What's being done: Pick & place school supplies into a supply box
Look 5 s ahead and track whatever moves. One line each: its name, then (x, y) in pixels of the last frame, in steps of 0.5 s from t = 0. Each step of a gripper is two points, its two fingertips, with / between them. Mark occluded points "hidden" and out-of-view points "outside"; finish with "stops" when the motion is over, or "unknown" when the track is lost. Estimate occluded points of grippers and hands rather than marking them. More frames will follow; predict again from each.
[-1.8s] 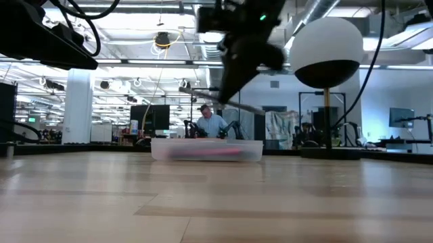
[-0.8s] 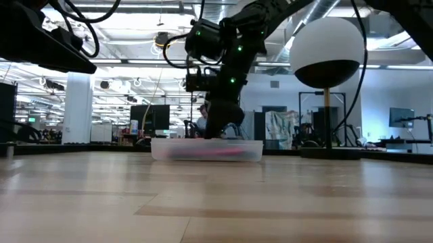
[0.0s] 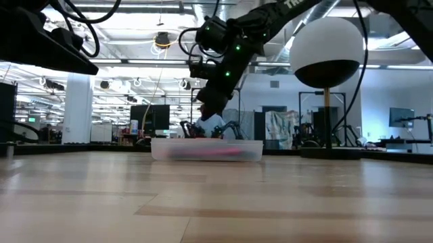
grey pen: (207, 152) (207, 152) (207, 152) (205, 153) (203, 155) (200, 159) (198, 162) stops
translucent supply box with orange lid: (206, 150) (206, 150) (206, 150) (204, 151) (201, 154) (192, 161) (186, 165) stops
pink marker: (208, 152) (208, 152) (208, 152) (212, 155) (229, 160) (230, 170) (233, 177) (233, 177) (233, 177) (233, 177) (230, 177)
robot's left gripper: (98, 71)/(89, 68) (97, 72)/(88, 70) (97, 73)/(88, 70) (97, 73)/(89, 70) (100, 79)/(95, 79) (90, 102)/(85, 105) (87, 120)/(81, 126) (93, 135)/(87, 141) (100, 134)/(91, 138) (98, 138)/(89, 140) (96, 144)/(85, 146)
robot's right gripper: (202, 118)/(204, 116) (205, 128)/(206, 128) (206, 141)/(206, 141) (197, 142)/(197, 142) (186, 142)/(186, 142) (183, 142)/(183, 142) (175, 104)/(175, 104) (255, 86)/(255, 86) (352, 131)/(352, 131) (339, 180)/(338, 174) (318, 191)/(320, 177)

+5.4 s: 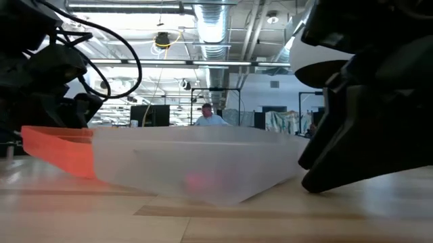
translucent supply box with orange lid: (172, 163) (174, 160) (176, 157) (167, 156) (157, 155) (155, 155) (156, 139) (164, 122) (170, 127) (176, 137) (185, 143)
pink marker: (215, 175) (214, 174) (214, 173) (227, 170) (241, 168) (246, 167) (250, 168) (242, 168) (238, 167) (236, 167) (240, 166)
robot's left gripper: (92, 144)/(80, 146) (98, 156)/(87, 160) (118, 172)/(108, 175) (121, 171)/(110, 173) (118, 172)/(105, 174) (97, 165)/(81, 165) (102, 118)/(85, 117) (121, 79)/(106, 77) (143, 82)/(129, 80) (177, 98)/(163, 98) (199, 79)/(192, 76)
robot's right gripper: (304, 196)/(301, 174) (302, 197)/(297, 172) (303, 198)/(298, 173) (303, 193)/(298, 168) (306, 195)/(301, 170) (307, 197)/(302, 171) (307, 197)/(302, 171) (303, 196)/(297, 170) (278, 181)/(275, 158) (267, 180)/(266, 159) (282, 183)/(281, 161)

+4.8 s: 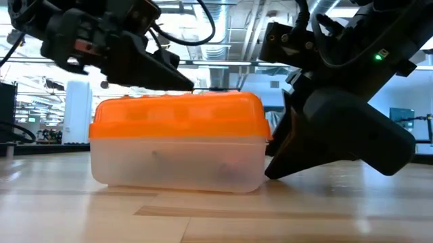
grey pen: (179, 160) (191, 160) (204, 161) (218, 159) (208, 158) (196, 159) (196, 159) (208, 159) (213, 159) stops
translucent supply box with orange lid: (179, 142) (193, 144) (207, 145) (223, 145) (207, 144) (192, 144) (192, 144) (207, 144) (212, 144) stops
pink marker: (234, 166) (250, 167) (266, 167) (279, 166) (259, 166) (242, 166) (242, 166) (255, 167) (260, 168) stops
robot's left gripper: (192, 88)/(183, 87) (200, 77)/(194, 73) (223, 120)/(218, 119) (223, 141)/(221, 141) (225, 127)/(222, 127) (220, 89)/(217, 87) (150, 107)/(143, 108) (154, 148)/(147, 150) (146, 159)/(139, 163) (148, 11)/(145, 8) outside
robot's right gripper: (274, 182)/(272, 160) (288, 184)/(286, 162) (287, 184)/(285, 163) (317, 165)/(312, 143) (305, 122)/(304, 107) (306, 120)/(305, 105) (310, 115)/(306, 100) (294, 133)/(291, 117) (301, 137)/(296, 119) (302, 61)/(299, 50) outside

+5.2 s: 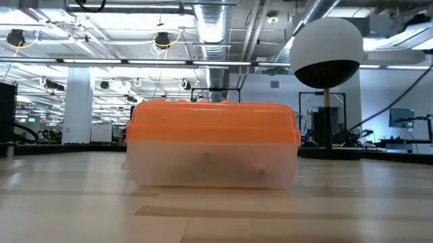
robot's left gripper: outside (110, 15)/(109, 11) (103, 32)/(101, 27) (106, 34)/(100, 31) (113, 55)/(107, 53) stops
robot's right gripper: outside (321, 19)/(316, 28) (333, 42)/(326, 51) (333, 52)/(326, 60) (331, 64)/(325, 70) (334, 85)/(327, 88) (337, 85)/(328, 89) stops

